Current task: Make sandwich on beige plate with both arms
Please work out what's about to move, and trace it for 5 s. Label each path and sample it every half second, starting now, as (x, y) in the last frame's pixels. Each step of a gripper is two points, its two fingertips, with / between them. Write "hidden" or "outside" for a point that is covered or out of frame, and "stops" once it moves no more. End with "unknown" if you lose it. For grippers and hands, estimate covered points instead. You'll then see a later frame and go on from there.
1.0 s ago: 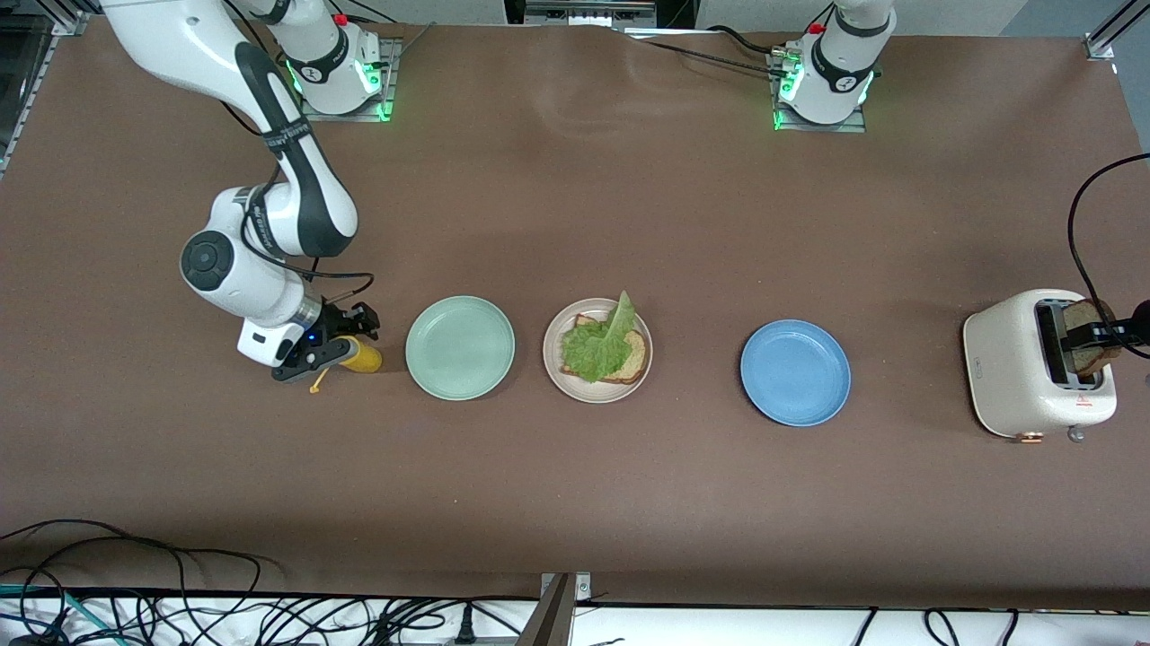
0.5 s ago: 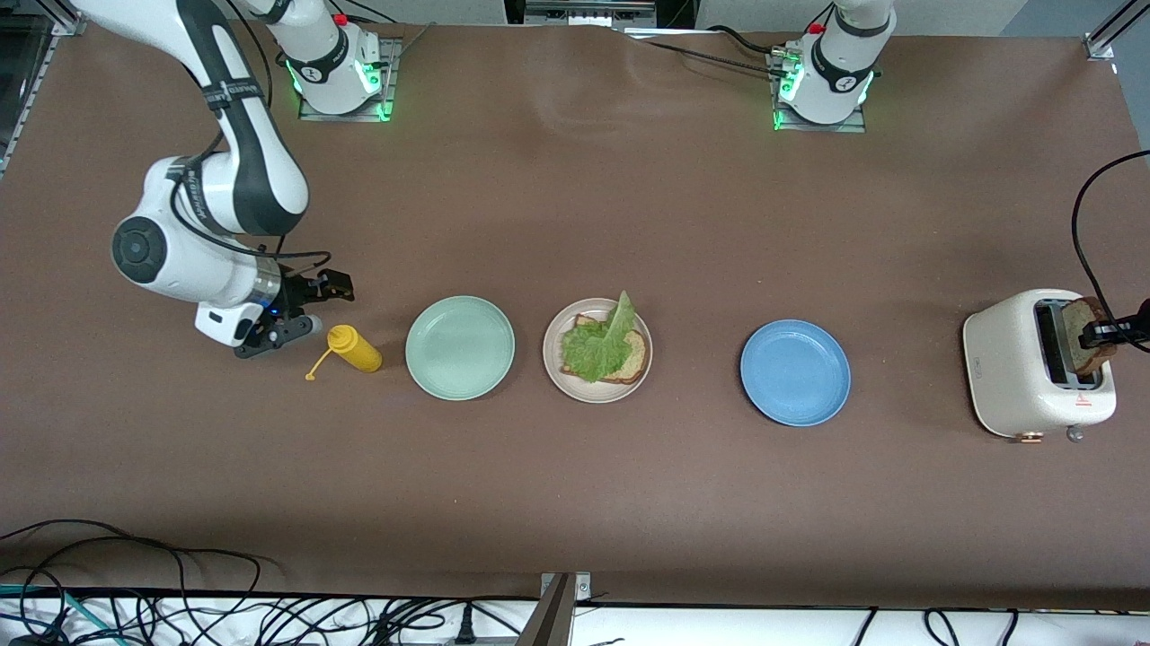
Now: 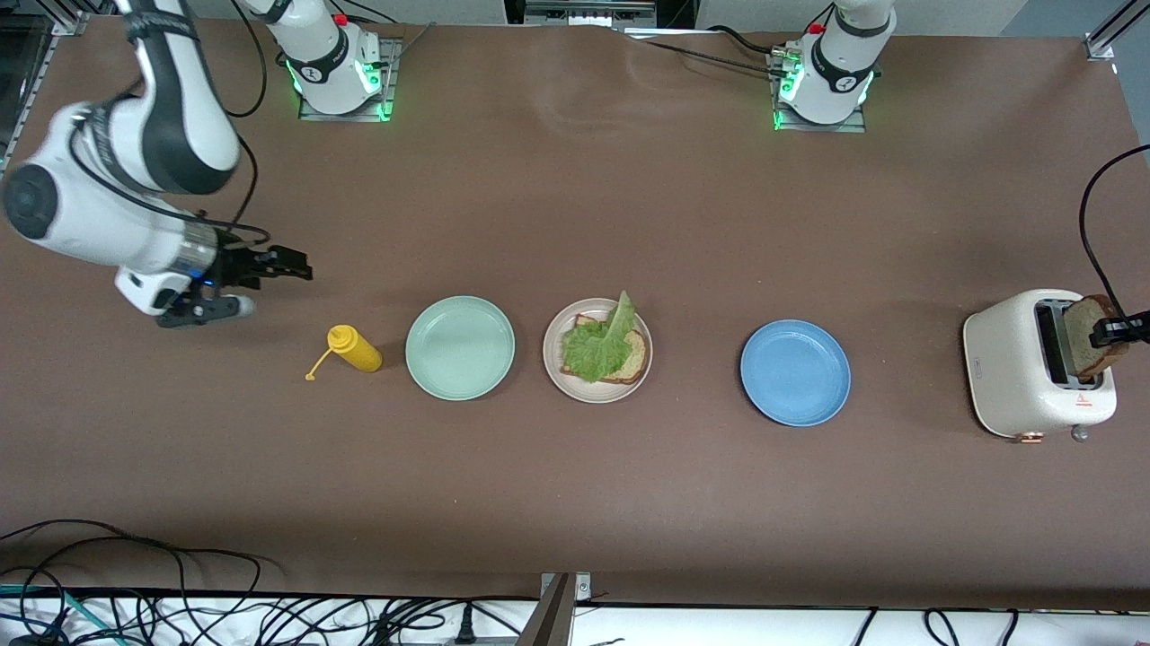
brown bread slice: (1091, 336) (1098, 331) (1012, 344) (826, 314) (679, 296) (604, 304) (598, 341) stops
robot's left gripper: (1091, 341)/(1099, 340) (1120, 329)/(1126, 328) (1045, 344)/(1051, 345) (823, 320)/(828, 322) (658, 278)/(662, 280) (606, 311)/(609, 311) (607, 345)/(610, 346) (601, 342)/(611, 346) (641, 359)/(674, 378) (691, 349)/(733, 373) (791, 310)/(844, 337)
robot's right gripper: (259, 284)/(308, 275) (154, 255)/(215, 252) (128, 260)/(190, 260) (120, 262)/(182, 263) (118, 265)/(181, 268) (123, 266)/(183, 269) (124, 267)/(184, 271) (130, 269)/(189, 276) (130, 269)/(189, 276) (111, 270)/(176, 277) (138, 246)/(204, 254)

